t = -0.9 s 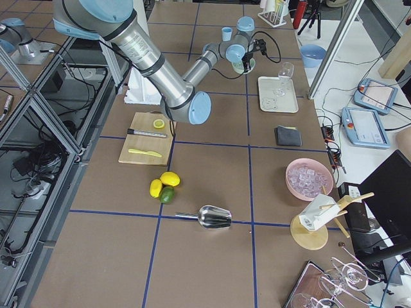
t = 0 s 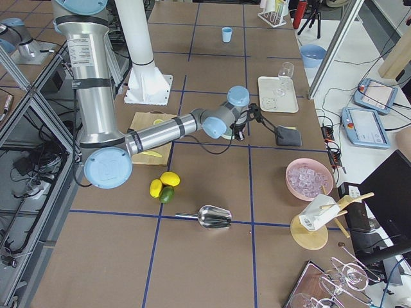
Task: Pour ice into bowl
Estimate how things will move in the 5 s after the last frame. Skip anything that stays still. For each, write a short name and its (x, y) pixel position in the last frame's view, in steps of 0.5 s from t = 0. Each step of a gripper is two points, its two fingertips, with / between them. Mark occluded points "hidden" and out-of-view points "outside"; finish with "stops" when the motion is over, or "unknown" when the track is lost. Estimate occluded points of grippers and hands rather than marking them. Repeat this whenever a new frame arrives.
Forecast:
light green bowl: (231, 130) (220, 157) (220, 157) (220, 157) (220, 157) (220, 157) (220, 157) (220, 157) (220, 157) hidden hidden
robot's right gripper: (237, 135)/(237, 135) (225, 164)/(226, 164) (224, 167)/(226, 169) (229, 161)/(236, 176) (236, 171)/(245, 190) (218, 189)/(223, 210) (207, 191)/(209, 213) (203, 194)/(205, 217) (209, 191)/(211, 213) (214, 193)/(217, 216) (214, 194)/(217, 216)

